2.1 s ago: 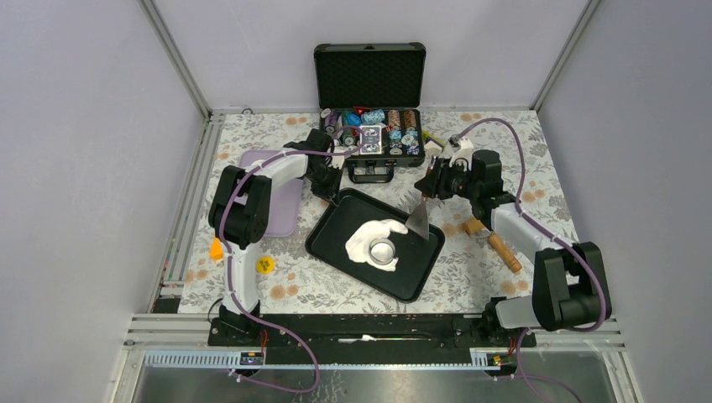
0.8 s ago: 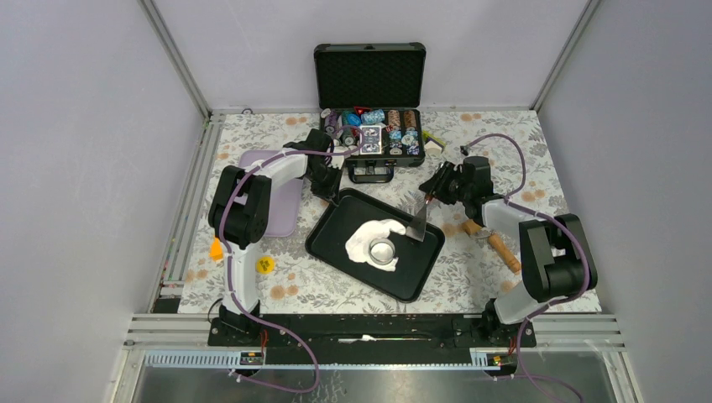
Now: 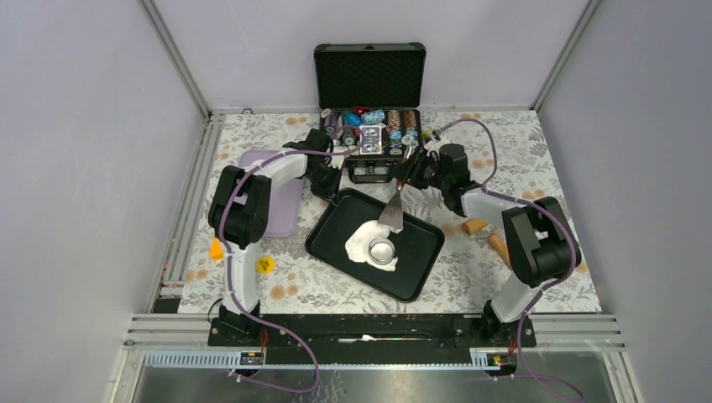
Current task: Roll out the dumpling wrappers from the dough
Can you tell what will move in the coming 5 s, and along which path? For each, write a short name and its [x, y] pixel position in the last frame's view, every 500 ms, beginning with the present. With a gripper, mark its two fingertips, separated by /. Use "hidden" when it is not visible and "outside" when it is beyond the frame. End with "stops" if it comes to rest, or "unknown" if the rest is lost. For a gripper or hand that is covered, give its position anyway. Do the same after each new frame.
metal scraper with wooden handle: [397, 200] [423, 196] [417, 198] [412, 201] [391, 197] [371, 195] [391, 190] [417, 187] [420, 166] [423, 164] [415, 164]
robot's left gripper: [336, 204]/[337, 204] [336, 204]/[337, 204] [336, 204]/[337, 204] [336, 204]/[337, 204] [336, 204]/[337, 204] [336, 204]/[337, 204] [329, 194]/[351, 201] [336, 164]/[355, 170] [400, 163]/[405, 164] [417, 176]/[422, 173] [422, 185]/[422, 185]
robot's right gripper: [390, 171]/[396, 173] [417, 166]/[422, 168] [420, 183]/[426, 186] [413, 181]/[418, 185] [381, 173]/[386, 176] [349, 175]/[354, 177] [363, 160]/[367, 158] [390, 157]/[394, 157] [407, 127]/[408, 131] [411, 124]/[410, 128] [406, 128]/[406, 130]

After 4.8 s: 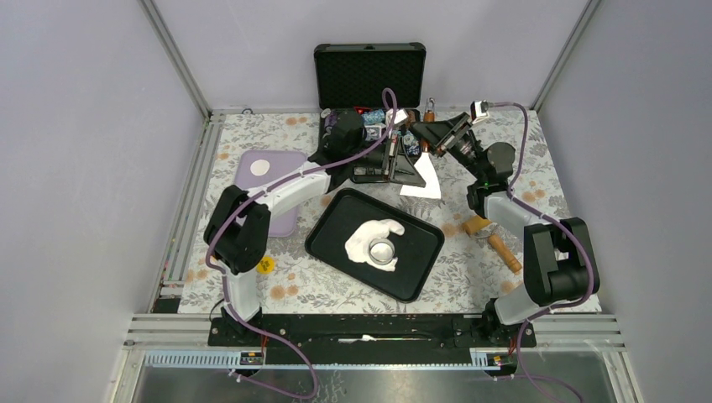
metal scraper with wooden handle: [424, 163] [395, 167] [375, 209] [377, 213] [376, 216] [382, 217] [397, 212] [415, 204] [425, 223] [426, 237] [425, 235]
robot's left gripper: [426, 183]/[426, 183] [390, 192]/[390, 192] [364, 225]/[364, 225] [366, 231]/[366, 231] [366, 233]/[366, 233] [357, 212]/[363, 223] [314, 191]/[335, 199] [310, 197]/[333, 202] [318, 200]/[340, 204] [323, 201]/[340, 204] [330, 204]/[332, 204]
robot's right gripper: [412, 123]/[411, 125] [402, 151]/[407, 147] [411, 181]/[413, 173] [407, 193]/[406, 187] [400, 200]/[399, 197] [401, 198]/[402, 196] [426, 203]/[431, 202] [435, 200]/[441, 199] [438, 214]/[444, 213] [437, 224]/[443, 224] [437, 223]/[443, 223]

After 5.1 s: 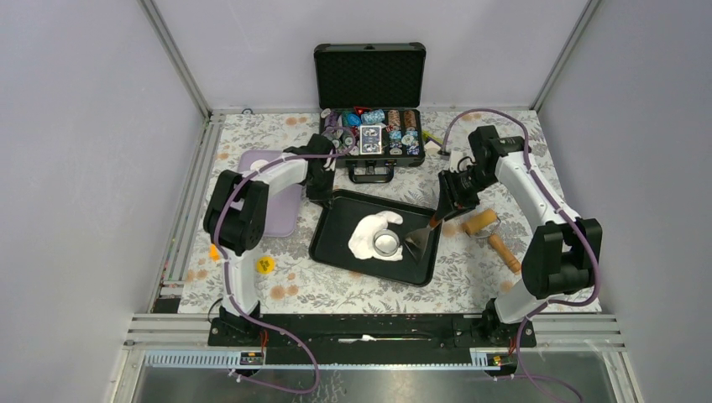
metal scraper with wooden handle: [425, 233] [427, 218] [423, 217] [418, 221] [418, 222] [419, 222] [419, 222] [416, 225] [411, 230] [396, 231] [391, 230]
metal ring cutter: [386, 243] [384, 234] [383, 232] stops
robot's right gripper: [436, 219]/[443, 219] [436, 205]/[443, 204] [433, 201]/[438, 200] [426, 208]/[431, 207] [426, 209]/[431, 208] [423, 213]/[428, 211] [429, 208]/[434, 206] [430, 209]/[434, 207] [421, 217]/[425, 214] [407, 218]/[410, 215] [406, 213]/[408, 208]

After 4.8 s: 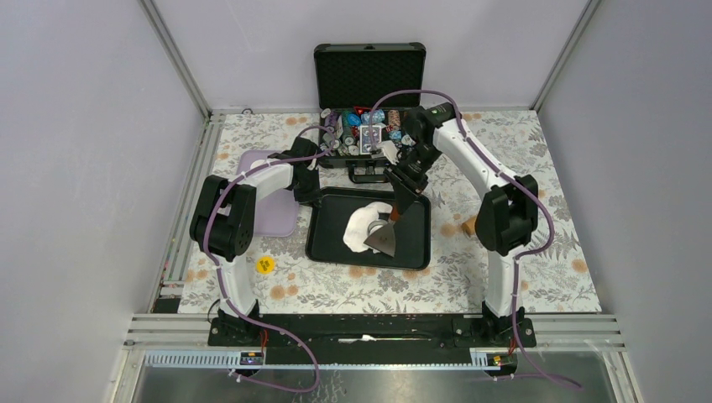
metal scraper with wooden handle: [386, 229] [401, 231] [405, 233] [396, 233] [377, 234] [361, 224] [352, 216] [350, 208] [366, 184] [406, 167] [413, 178]
robot's right gripper: [400, 213]/[402, 209] [425, 226]/[427, 220] [412, 221]/[414, 215] [402, 224]/[405, 217] [379, 226]/[382, 220] [355, 221]/[358, 213] [347, 219]/[348, 211] [343, 210]/[344, 201] [363, 167]/[367, 160] [414, 163]/[420, 161] [422, 168]/[427, 166]

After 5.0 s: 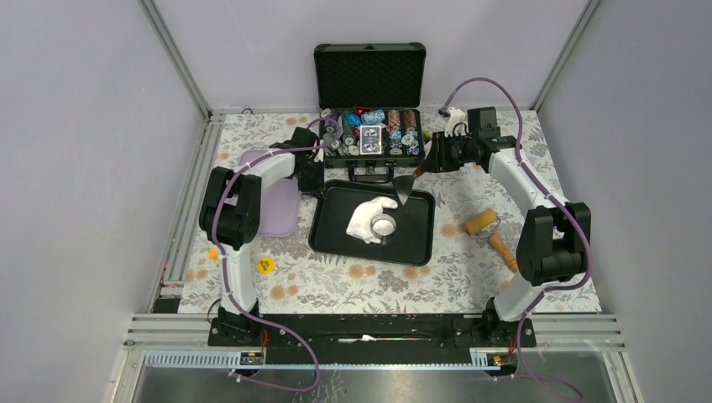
metal scraper with wooden handle: [413, 179] [413, 179] [417, 188] [417, 189] [407, 185] [390, 183] [372, 193] [366, 202] [364, 209] [383, 218] [412, 227]
white dough: [368, 219] [369, 219] [369, 219] [370, 219] [370, 219] [369, 220] [369, 229] [369, 233] stops
robot's right gripper: [422, 168]/[427, 167] [421, 167]/[426, 165] [427, 177]/[432, 174] [426, 177]/[431, 175] [411, 170]/[415, 168] [394, 162]/[398, 160] [368, 167]/[371, 164] [355, 190]/[358, 187] [352, 203]/[355, 199] [384, 210]/[387, 203] [399, 221]/[403, 214]

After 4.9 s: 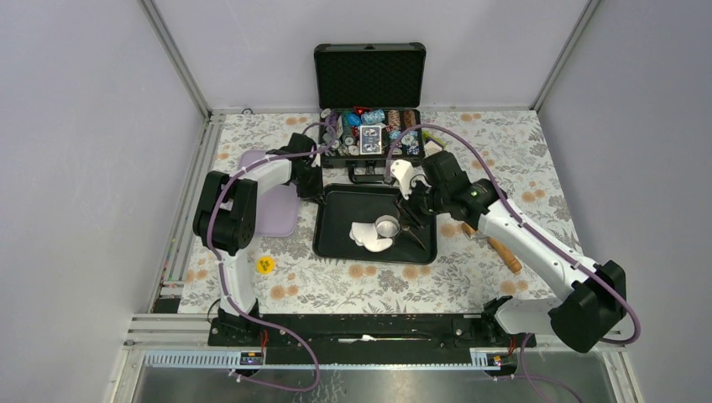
metal scraper with wooden handle: [414, 227] [397, 227] [379, 225] [352, 212] [372, 201] [393, 190] [391, 187] [388, 188] [372, 207] [366, 225] [369, 232]
robot's left gripper: [324, 203]/[326, 203] [324, 203]/[326, 203] [324, 203]/[326, 203] [324, 203]/[326, 203] [320, 202]/[343, 198] [335, 169]/[352, 172] [379, 192]/[389, 198] [392, 204]/[392, 204] [366, 221]/[366, 221] [358, 240]/[358, 240] [358, 245]/[358, 245]
robot's right gripper: [400, 220]/[404, 213] [391, 223]/[395, 216] [365, 222]/[369, 215] [334, 196]/[339, 189] [378, 160]/[384, 156] [396, 160]/[399, 160] [397, 154]/[397, 156] [398, 154]/[399, 155] [404, 172]/[407, 169] [400, 207]/[400, 202] [394, 219]/[394, 217]

